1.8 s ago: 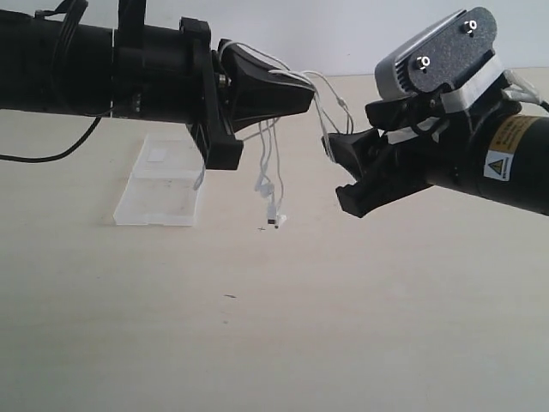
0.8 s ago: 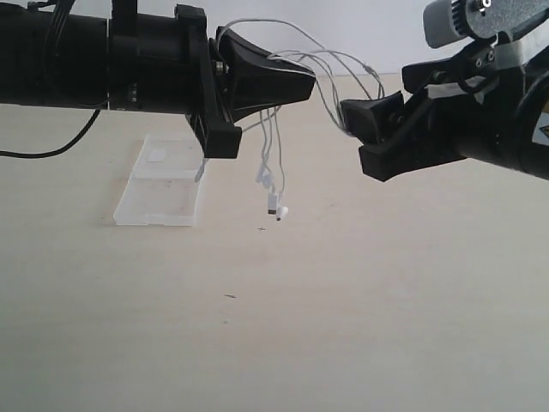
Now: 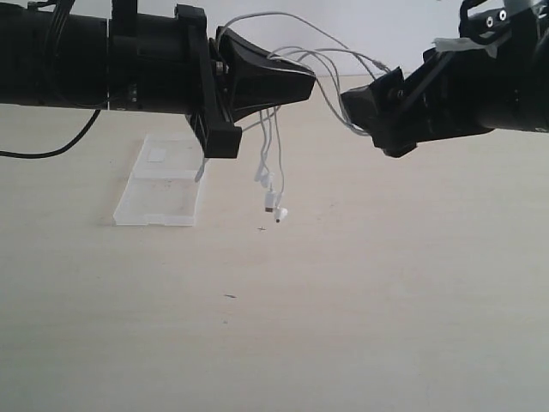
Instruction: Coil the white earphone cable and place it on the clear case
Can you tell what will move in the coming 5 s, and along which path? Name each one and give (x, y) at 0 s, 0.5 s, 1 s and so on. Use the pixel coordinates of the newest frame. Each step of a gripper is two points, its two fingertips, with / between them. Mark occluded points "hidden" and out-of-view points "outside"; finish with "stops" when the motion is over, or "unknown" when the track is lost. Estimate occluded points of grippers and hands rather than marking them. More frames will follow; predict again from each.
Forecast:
white earphone cable: (287, 106) (289, 100) (290, 104) (289, 106) (288, 106) (287, 107) (287, 109) (285, 114) (275, 102) (264, 89) (237, 99)
robot's left gripper: (312, 83)/(313, 84) (311, 83)/(312, 85) (311, 97)/(312, 98) (311, 96)/(312, 98) (311, 96)/(312, 98) (311, 97)/(312, 98) (314, 102)/(315, 103) (318, 103)/(318, 105) (320, 96)/(321, 98) (296, 73)/(297, 74) (285, 64)/(286, 65)
robot's right gripper: (343, 105)/(422, 66) (351, 82)/(438, 43) (374, 70)/(465, 28) (342, 102)/outside (287, 136)/(339, 19) (275, 121)/outside (294, 135)/(341, 21) (276, 156)/(330, 65) (264, 152)/(330, 76) (245, 109)/(329, 56) (213, 124)/(298, 71)

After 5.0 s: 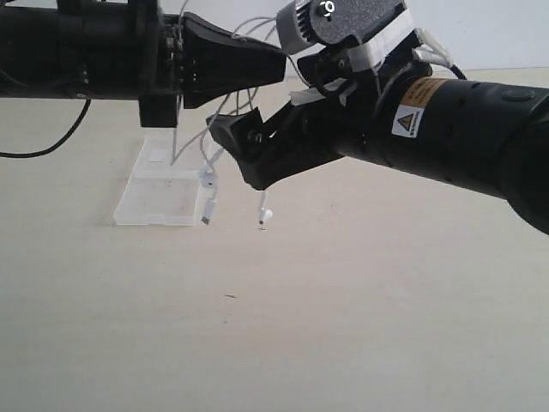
white earphone cable: (237, 99) (222, 93) (188, 82) (168, 78) (160, 91) (149, 106) (145, 119) (150, 130) (159, 141) (156, 159) (157, 166)
robot's left gripper: (285, 64)/(286, 65) (247, 61)/(247, 62) (187, 90)/(187, 91) (180, 64)/(181, 64) (171, 72)/(171, 72) (155, 85)/(156, 85) (158, 112)/(159, 112) (159, 119)/(160, 119) (165, 130)/(166, 130) (173, 153)/(174, 153) (171, 165)/(172, 165)
robot's right gripper: (213, 124)/(298, 71) (207, 98)/(297, 47) (226, 105)/(317, 47) (262, 133)/(349, 62) (278, 186)/(358, 114) (278, 184)/(358, 111) (279, 188)/(359, 115) (279, 188)/(359, 115) (279, 188)/(359, 115) (279, 188)/(359, 115) (281, 193)/(359, 118)

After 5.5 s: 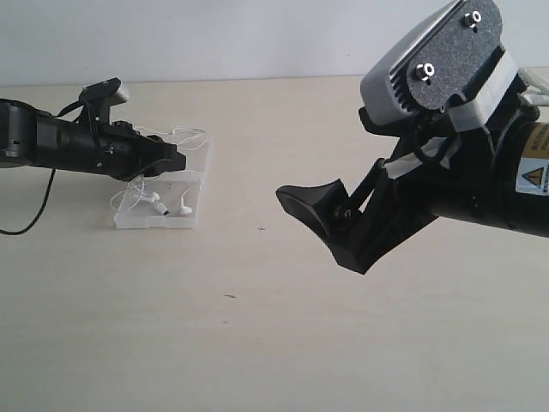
robot's left gripper: (169, 166)/(187, 165) (160, 161)/(193, 155) (156, 151)/(189, 145) (143, 157)/(179, 153) (164, 145)/(202, 148) (139, 166)/(178, 175) (144, 155)/(184, 166) (138, 150)/(172, 165) (128, 148)/(175, 169) (138, 128)/(187, 146) (110, 144)/(162, 168)
robot's right gripper: (282, 196)/(360, 120) (282, 197)/(360, 121) (282, 197)/(360, 122) (282, 198)/(360, 122) (285, 204)/(361, 128) (285, 205)/(361, 129) (285, 206)/(361, 130) (287, 211)/(362, 135) stops

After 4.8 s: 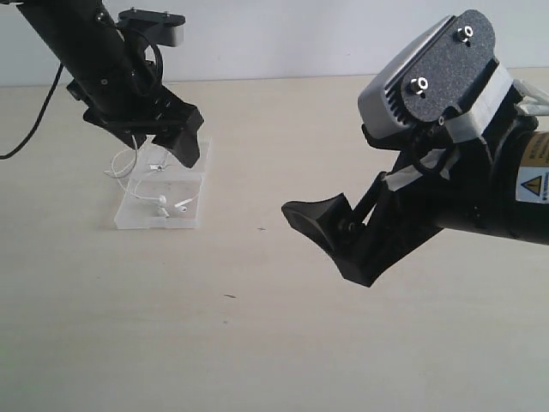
white earphone cable: (153, 170) (147, 165) (159, 167) (158, 168) (151, 171) (143, 179) stops
robot's left gripper: (144, 145)/(195, 161) (70, 154)/(120, 191) (120, 118)/(134, 183) (115, 109)/(128, 175) (79, 149)/(107, 210) (78, 154)/(86, 173) (139, 93)/(140, 93) (0, 199)/(1, 199) outside outside outside
robot's right gripper: (288, 212)/(363, 136) (288, 212)/(363, 136) (290, 217)/(364, 141) (291, 221)/(365, 145) (291, 221)/(365, 145) (293, 224)/(366, 149) (313, 261)/(379, 185) (343, 233)/(361, 218) (359, 240)/(369, 231) (449, 220)/(449, 220) (474, 235)/(474, 234)

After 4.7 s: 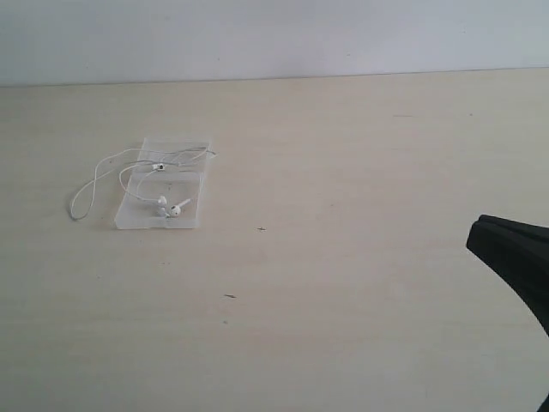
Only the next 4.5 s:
robot's right gripper: (469, 235)/(469, 235) (474, 235)/(474, 234) (475, 234)/(475, 233) outside outside outside stops

